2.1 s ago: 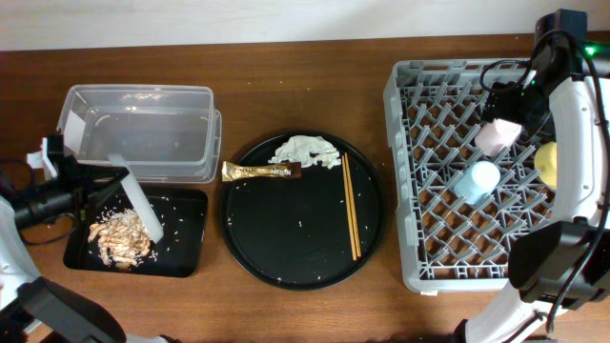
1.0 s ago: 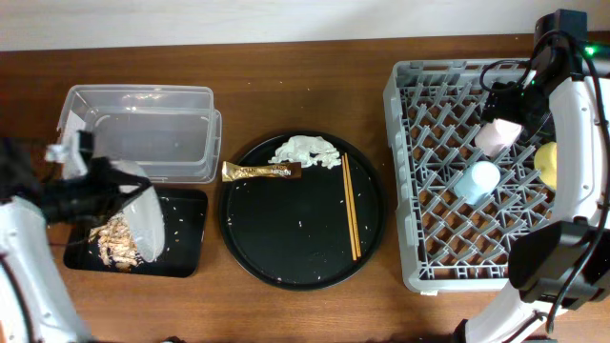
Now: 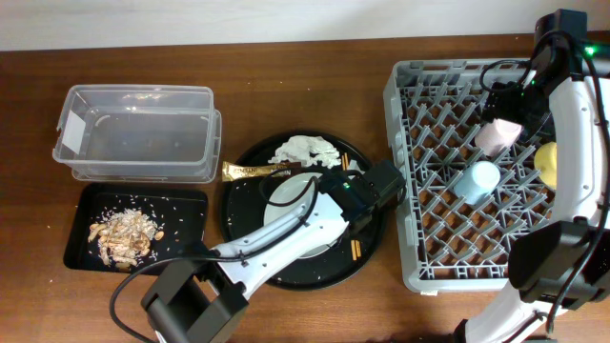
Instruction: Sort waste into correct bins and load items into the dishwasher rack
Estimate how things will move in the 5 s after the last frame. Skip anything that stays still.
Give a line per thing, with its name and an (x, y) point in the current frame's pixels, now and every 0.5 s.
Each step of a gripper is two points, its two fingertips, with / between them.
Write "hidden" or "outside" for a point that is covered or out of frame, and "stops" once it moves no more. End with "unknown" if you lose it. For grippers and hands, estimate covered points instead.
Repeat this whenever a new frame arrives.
white plate: (306, 215) (290, 223) (284, 232) stops
gold wrapper: (261, 171) (261, 171) (261, 171) (261, 171) (261, 171) (265, 172) (264, 156) (221, 138) (152, 125) (145, 122) (145, 122)
robot's left gripper: (349, 223)/(349, 223) (334, 231)/(334, 231) (305, 221)/(349, 232) (274, 169)/(310, 139) (265, 179)/(282, 150) (263, 177)/(272, 161) (263, 167)/(263, 167) (184, 121)/(184, 121) (113, 148)/(129, 104) (275, 118)/(321, 106) (296, 152)/(330, 149)

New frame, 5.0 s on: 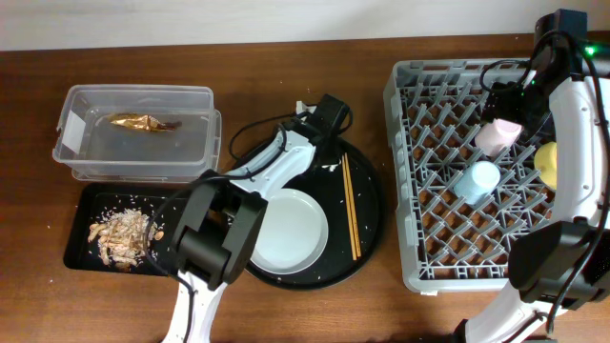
gold wrapper: (145, 122) (145, 122) (142, 141) (154, 137) (171, 127) (177, 118) (147, 114) stops
large crumpled white tissue: hidden hidden (179, 145) (189, 139) (202, 131) (205, 125) (175, 127) stops
small white tissue scrap: (325, 158) (325, 158) (325, 158) (329, 160) (334, 162) (338, 164) (338, 164) (324, 159) (253, 137) (181, 114) hidden
wooden chopstick: (353, 204) (353, 204) (353, 204) (355, 207) (359, 210) stops
clear plastic bin: (138, 132) (138, 132) (138, 132) (149, 129) (163, 124) (167, 119) (135, 117) stops
robot's left gripper: (296, 152)/(330, 149) (279, 113)/(279, 113) (161, 132)/(198, 106) (281, 130)/(326, 130) (298, 109)/(298, 109) (245, 121)/(245, 121) (204, 119)/(206, 119) (340, 157)/(380, 169) (332, 158)/(350, 162) (173, 101)/(173, 101) (102, 116)/(133, 84)

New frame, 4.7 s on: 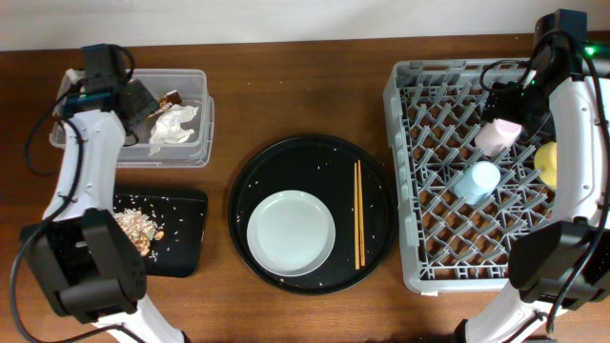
robot's left gripper: (105, 130)/(144, 103) (108, 86)/(143, 60) (126, 79)/(170, 81) (1, 187)/(29, 145) outside/(15, 154) outside/(15, 154) outside/(22, 161) (15, 223)/(40, 179) stops
robot's right gripper: (492, 119)/(544, 134) (492, 119)/(544, 134) (492, 119)/(544, 134) (492, 119)/(544, 134) (446, 111)/(485, 134) (244, 223)/(287, 194) (237, 239)/(260, 233) (242, 236)/(259, 232) (249, 226)/(267, 221) (343, 224)/(376, 213) (327, 226)/(344, 223)

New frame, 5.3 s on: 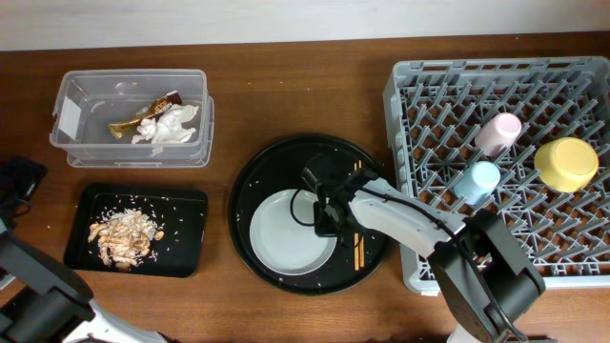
white plate: (293, 232) (450, 113) (458, 102) (447, 98) stops
wooden chopstick: (356, 217) (356, 217) (356, 217) (356, 217) (355, 217) (355, 217) (351, 210) (432, 145) hidden hidden hidden
wooden chopstick: (361, 213) (361, 213) (361, 213) (361, 213) (361, 213) (361, 213) (361, 213) (361, 213) (361, 213) (374, 196) (423, 124)
robot's right gripper: (332, 228)/(335, 228) (495, 120)/(496, 120) (498, 99)/(498, 99) (360, 153)/(407, 150) (338, 196)/(361, 197) (333, 202)/(356, 202) (351, 193)/(352, 193) (433, 119)/(433, 119) (354, 134)/(399, 134) (349, 203)/(364, 203) (448, 101)/(448, 101)

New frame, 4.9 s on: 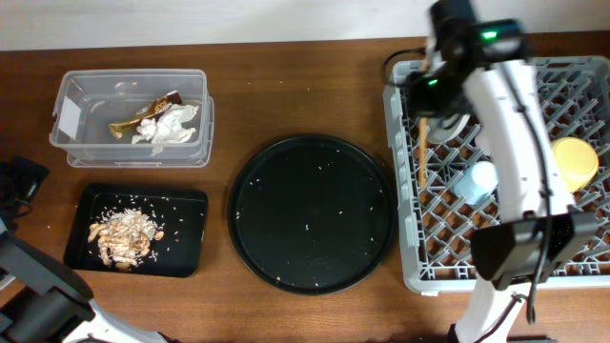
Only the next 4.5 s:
robot's left gripper: (17, 224)/(43, 180) (17, 224)/(43, 180) (17, 224)/(43, 180) (17, 224)/(42, 180) (17, 224)/(43, 180) (17, 224)/(43, 180) (2, 217)/(29, 171) (46, 214)/(100, 171) (156, 227)/(205, 221) (148, 221)/(200, 217)
robot's right gripper: (418, 114)/(418, 114) (402, 129)/(442, 132) (434, 239)/(485, 236) (427, 228)/(479, 214) (424, 210)/(472, 203) (432, 208)/(483, 204) stops

